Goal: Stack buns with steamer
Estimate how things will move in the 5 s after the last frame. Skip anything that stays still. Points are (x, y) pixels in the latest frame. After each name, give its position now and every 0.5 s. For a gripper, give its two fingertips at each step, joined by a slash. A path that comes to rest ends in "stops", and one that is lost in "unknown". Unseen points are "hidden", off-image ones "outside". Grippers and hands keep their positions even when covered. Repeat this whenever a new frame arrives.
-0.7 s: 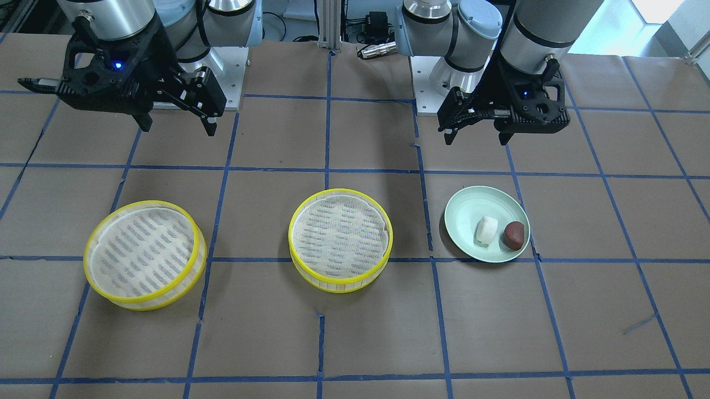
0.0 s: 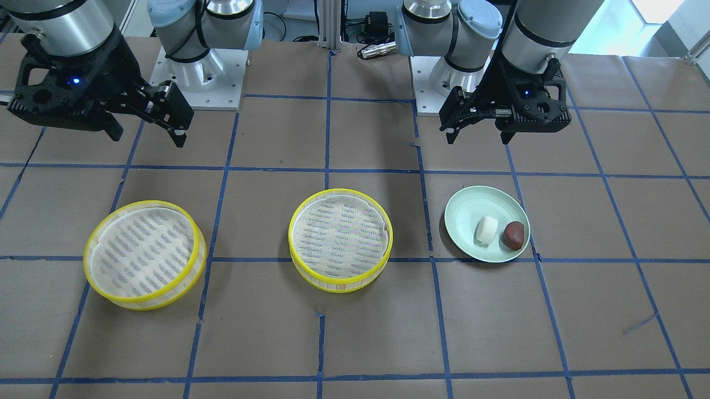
yellow-rimmed steamer tray: (145, 255) (145, 255) (145, 255) (145, 255) (145, 255) (145, 254) (142, 253) (159, 245) (194, 237) (285, 230) (305, 228)
white bun: (486, 231) hidden hidden hidden hidden (443, 233) (353, 236) (350, 244) (357, 252) (357, 252) hidden
robot's left gripper: (500, 141)/(451, 140) (499, 178)/(454, 180) (501, 212)/(462, 214) (503, 222)/(469, 223) (486, 225)/(479, 225) (420, 212)/(417, 212) (343, 224)/(339, 224) (359, 229)/(326, 230) (392, 237)/(349, 236) (499, 242)/(455, 238) (530, 234)/(489, 228)
robot's right gripper: (182, 142)/(124, 137) (127, 171)/(70, 168) (103, 219)/(52, 220) (107, 245)/(67, 249) (106, 251)/(83, 253) (105, 252)/(89, 254) (94, 253)/(90, 254) (87, 242)/(83, 242) (137, 237)/(132, 237) (235, 222)/(231, 222) (279, 214)/(276, 214)

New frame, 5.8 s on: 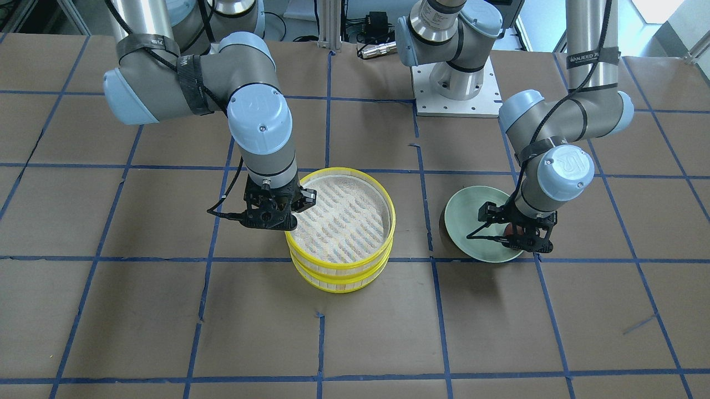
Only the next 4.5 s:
brown bun: (514, 235) (518, 240) (524, 238) (487, 229) (436, 219) (396, 213) (382, 218) (369, 223) (362, 225) (362, 225)
robot's left gripper: (523, 228)/(490, 224) (520, 231)/(510, 231) (525, 231)/(521, 231) (495, 215)/(491, 215) (434, 207)/(430, 208) (382, 201)/(378, 201) (353, 209)/(340, 210) (370, 206)/(325, 209) (495, 225)/(443, 219) (579, 170)/(518, 165)
robot's right gripper: (288, 213)/(284, 213) (288, 214)/(285, 214) (289, 216)/(285, 216) (292, 216)/(285, 215) (298, 215)/(257, 211) (243, 179)/(193, 173) (215, 121)/(159, 118) (214, 106)/(158, 103) stops

